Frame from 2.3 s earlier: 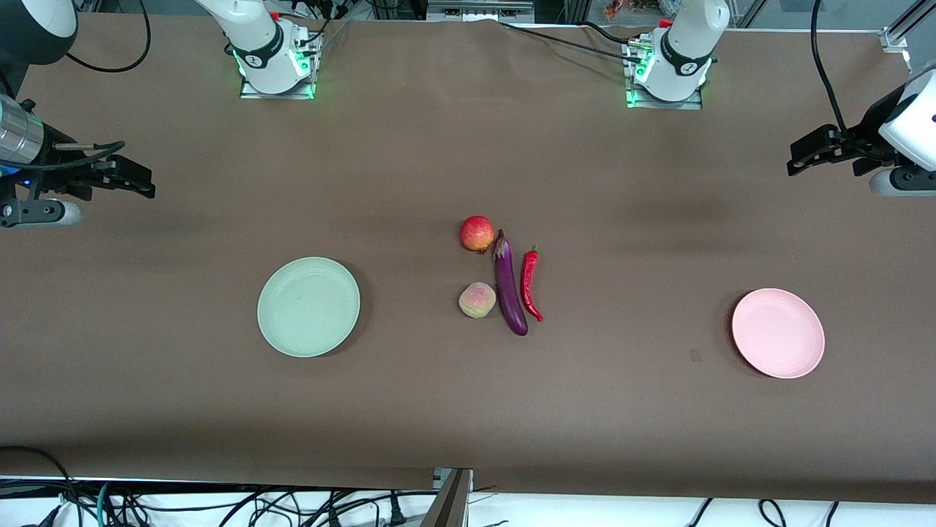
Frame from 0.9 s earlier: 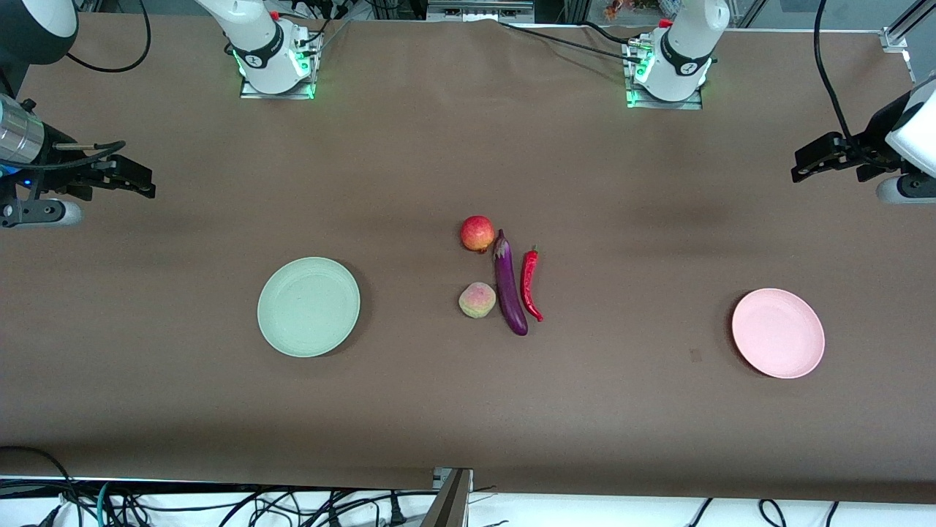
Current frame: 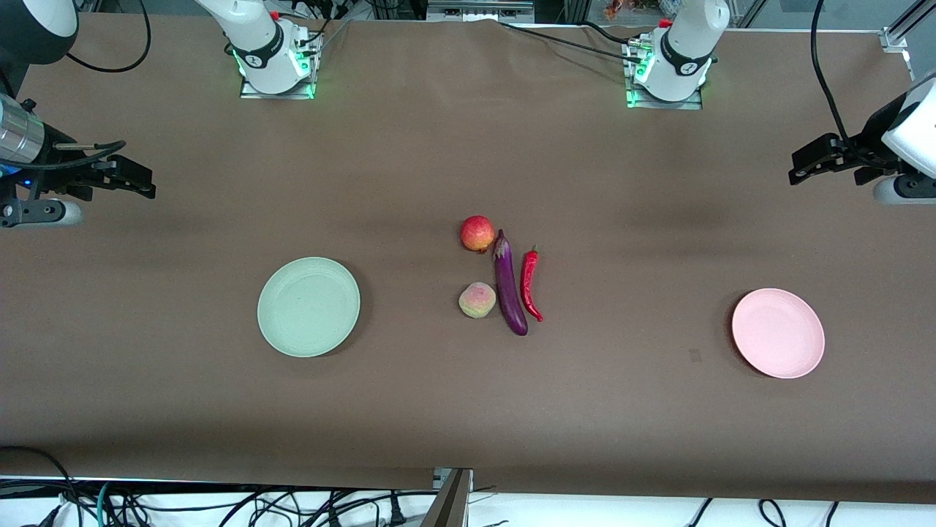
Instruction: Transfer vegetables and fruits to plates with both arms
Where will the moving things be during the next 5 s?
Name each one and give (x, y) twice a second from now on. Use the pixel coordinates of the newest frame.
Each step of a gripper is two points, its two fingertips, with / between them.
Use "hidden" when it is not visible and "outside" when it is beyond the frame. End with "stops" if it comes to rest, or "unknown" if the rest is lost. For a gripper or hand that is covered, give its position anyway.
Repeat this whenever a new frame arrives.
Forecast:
robot's left gripper: (791, 179)/(852, 179) (793, 179)/(854, 179) (792, 179)/(853, 179) (792, 179)/(853, 179) (793, 179)/(853, 179) (790, 179)/(851, 179) (791, 179)/(852, 179) (789, 179)/(851, 179) (765, 175)/(827, 179) (757, 190)/(817, 193) (733, 214)/(788, 218)
robot's right gripper: (94, 196)/(151, 193) (90, 203)/(148, 201) (89, 206)/(147, 203) (88, 211)/(146, 209) (87, 213)/(145, 211) (89, 214)/(147, 212) (132, 228)/(187, 223) (195, 258)/(244, 254) (333, 270)/(375, 276) (436, 250)/(474, 257) (451, 246)/(488, 251)

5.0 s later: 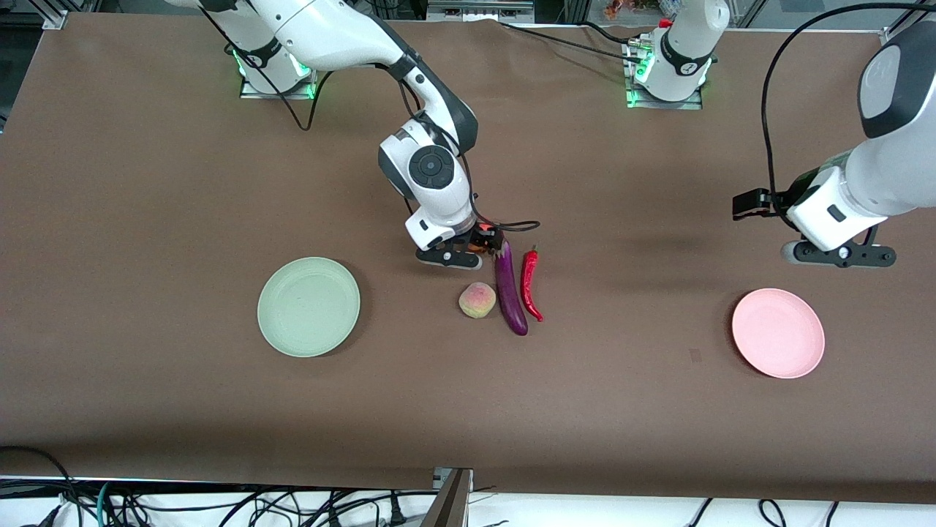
red pomegranate: (477, 233) (477, 233) (477, 233) (462, 245) (378, 272) (304, 289) (286, 293) stops
red chili pepper: (529, 285) (529, 285) (529, 285) (529, 285) (529, 285) (529, 285) (529, 285) (529, 285) (540, 287) (590, 296) (640, 305)
robot's left gripper: (735, 214)/(789, 218) (647, 240)/(693, 243) (560, 274)/(600, 276) (521, 292)/(558, 291) (518, 294)/(553, 293) (511, 292)/(539, 291) (515, 296)/(547, 294) (523, 298)/(555, 296) (519, 292)/(543, 290) (529, 292)/(535, 292) (610, 311)/(617, 313)
robot's right gripper: (451, 246)/(488, 251) (455, 241)/(492, 246) (457, 241)/(490, 245) (452, 252)/(481, 256) (354, 288)/(386, 290) (284, 305)/(315, 308) (265, 308)/(295, 310) (270, 306)/(299, 309) (267, 310)/(302, 313) (251, 326)/(293, 329) (318, 310)/(359, 312)

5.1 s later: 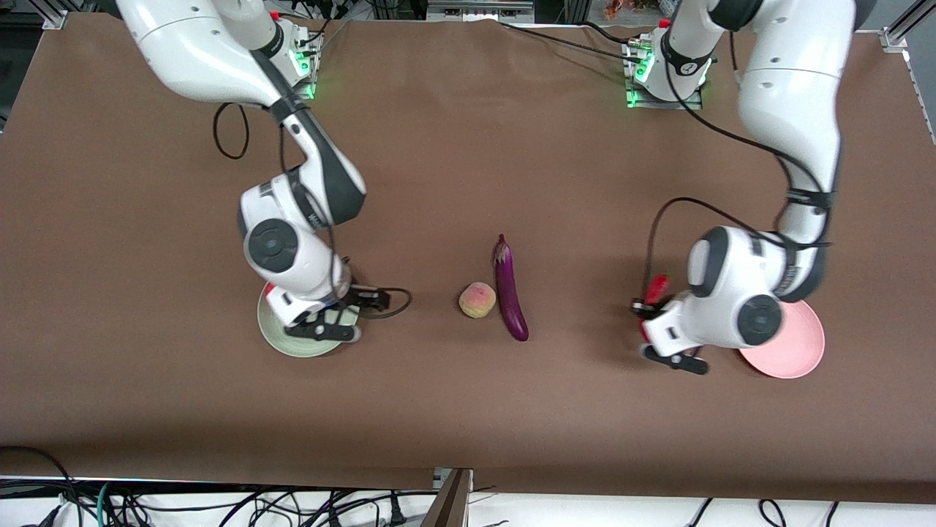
pale peach: (477, 300) (477, 300) (477, 300) (477, 300) (475, 301) (467, 309) (394, 311) (334, 311) (316, 306) stops
purple eggplant: (509, 290) (509, 290) (509, 290) (509, 290) (509, 290) (509, 290) (509, 290) (509, 290) (545, 301) (715, 311) (764, 314)
red chili pepper: (652, 307) (758, 312) (776, 322) (776, 326) (776, 328) (777, 328) (777, 328) (777, 328) (777, 328) (777, 328) (789, 336)
robot's left gripper: (640, 312)/(647, 314) (753, 313)/(759, 316) (769, 324)/(775, 328) (761, 322)/(785, 337) (715, 311)/(750, 327) (591, 302)/(627, 308) (495, 288)/(532, 284) (492, 288)/(524, 284) (529, 300)/(544, 298) (702, 302)/(715, 307) (760, 304)/(773, 312)
robot's right gripper: (339, 304)/(380, 308) (425, 287)/(464, 292) (448, 290)/(486, 292) (455, 289)/(492, 291) (458, 293)/(495, 294) (457, 303)/(486, 304) (369, 310)/(403, 313) (320, 302)/(353, 306) (306, 299)/(338, 305) (294, 306)/(336, 310) (206, 291)/(258, 285)

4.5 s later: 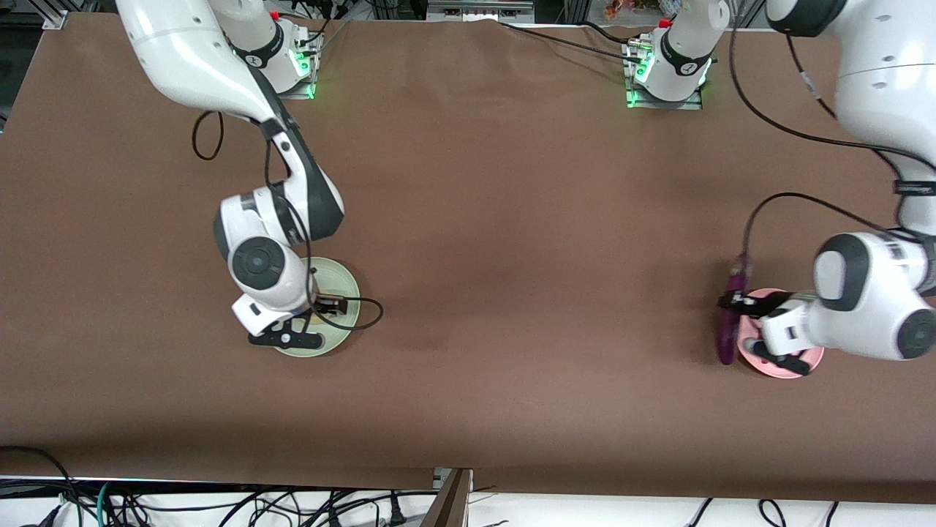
purple eggplant: (731, 312) (767, 315) stops
red chili pepper: (777, 328) (790, 337) stops
robot's left gripper: (715, 301)/(728, 307) (760, 305)/(773, 313) (759, 314)/(772, 323) (764, 312)/(795, 332) (794, 286)/(837, 309) (828, 180)/(889, 192) (811, 152)/(872, 155) (800, 170)/(859, 171) (786, 170)/(845, 173) (787, 171)/(846, 173) (798, 172)/(858, 174)
robot's right gripper: (290, 308)/(333, 311) (198, 286)/(251, 280) (133, 218)/(192, 217) (79, 180)/(140, 183) (80, 177)/(138, 175) (86, 182)/(144, 179) stops

